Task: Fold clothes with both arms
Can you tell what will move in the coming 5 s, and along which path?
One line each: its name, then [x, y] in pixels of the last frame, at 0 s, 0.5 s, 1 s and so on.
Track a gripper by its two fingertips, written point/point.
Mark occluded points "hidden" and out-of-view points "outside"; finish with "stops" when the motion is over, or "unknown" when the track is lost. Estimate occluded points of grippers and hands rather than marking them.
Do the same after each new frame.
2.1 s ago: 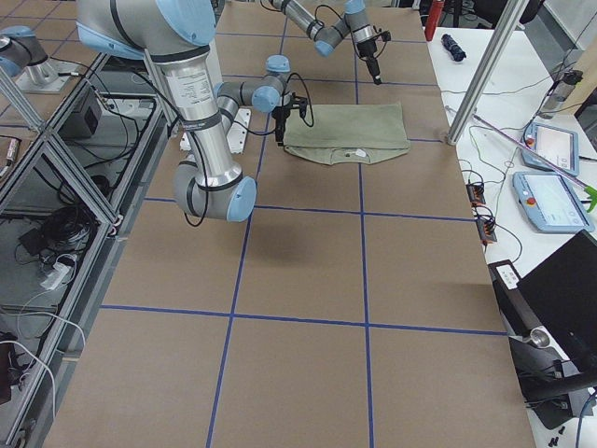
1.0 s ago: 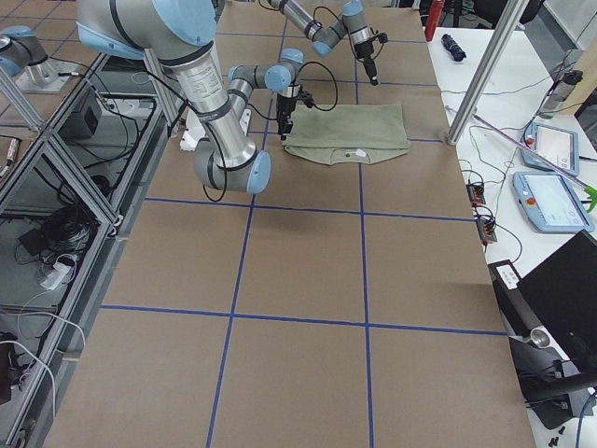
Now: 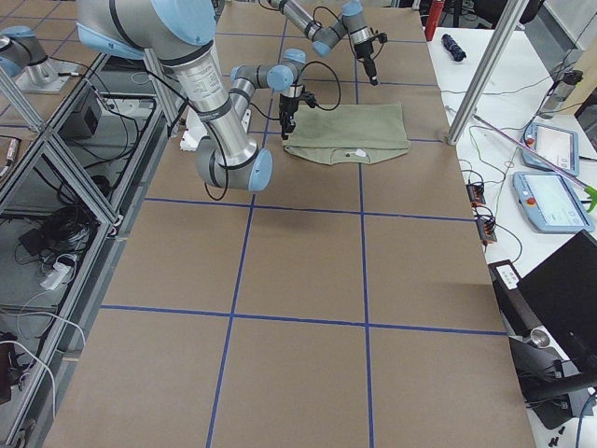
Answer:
robot's right gripper: [284, 138]/[286, 141] [286, 141]/[286, 142] [281, 154]/[281, 154] [278, 154]/[280, 157] [286, 146]/[290, 155] [319, 140]/[325, 151] [343, 143]/[350, 153] [351, 150]/[359, 160] [365, 155]/[373, 166] [351, 138]/[352, 151] [323, 131]/[315, 145]

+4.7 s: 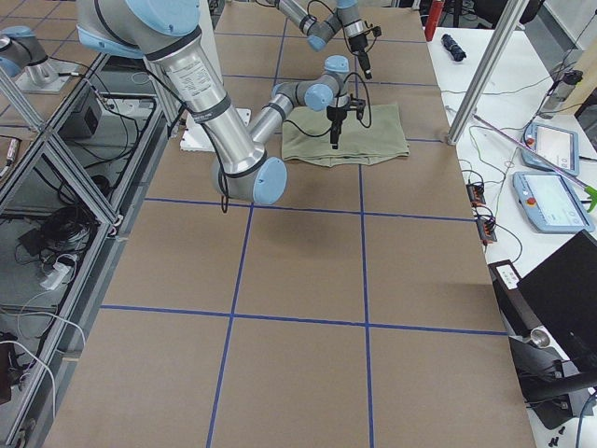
robot's left gripper: [368, 80]/[370, 81] [368, 80]/[369, 80] [368, 79]/[369, 80] [368, 78]/[369, 78] [368, 77]/[369, 77] [368, 77]/[369, 77] [368, 76]/[370, 77] [364, 74]/[366, 74] [340, 77]/[344, 76] [310, 95]/[316, 94] [287, 105]/[293, 106]
robot's right gripper: [340, 135]/[338, 149] [314, 130]/[303, 144] [303, 137]/[290, 150] [301, 146]/[289, 158] [300, 150]/[289, 160] [295, 155]/[292, 158] [296, 152]/[295, 152] [296, 147]/[295, 148] [289, 145]/[288, 145] stops

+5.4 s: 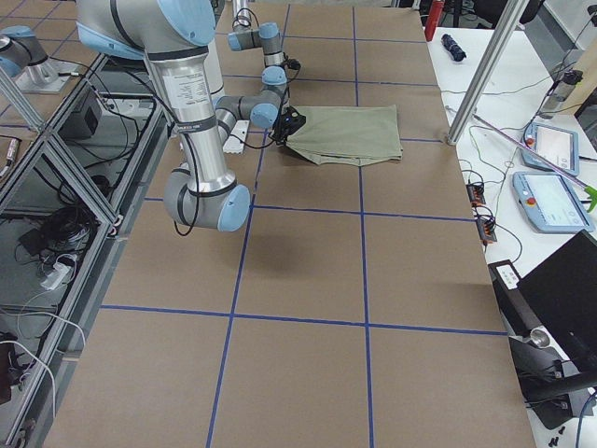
robot's left gripper: [281, 108]/[287, 110] [281, 109]/[285, 111] [283, 109]/[283, 109] [274, 97]/[274, 97] [275, 83]/[276, 83] [320, 83]/[321, 83] [351, 89]/[351, 89] [374, 97]/[375, 98] [386, 87]/[389, 89] [382, 66]/[383, 69] [382, 27]/[380, 31]
robot's right gripper: [285, 144]/[284, 145] [285, 144]/[284, 145] [285, 144]/[284, 145] [276, 141]/[275, 142] [286, 129]/[285, 130] [329, 129]/[328, 130] [358, 136]/[358, 137] [374, 152]/[372, 155] [399, 167]/[391, 182] [411, 197]/[406, 218] [416, 240]/[417, 267]

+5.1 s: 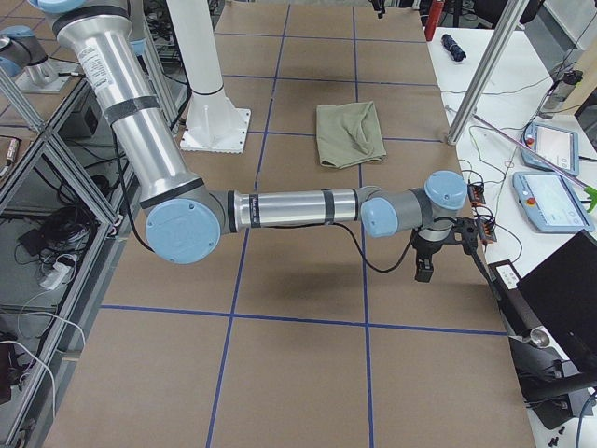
robot's left gripper: [383, 19]/[381, 23] outside outside outside outside outside outside stops
robot's right gripper: [417, 248]/[419, 277] [402, 268]/[405, 301] [386, 260]/[389, 291] [376, 249]/[382, 279] [376, 246]/[384, 276] [380, 239]/[387, 268] [377, 238]/[383, 267] [364, 233]/[370, 262] [361, 233]/[368, 262] [361, 228]/[369, 256] [360, 227]/[368, 255]

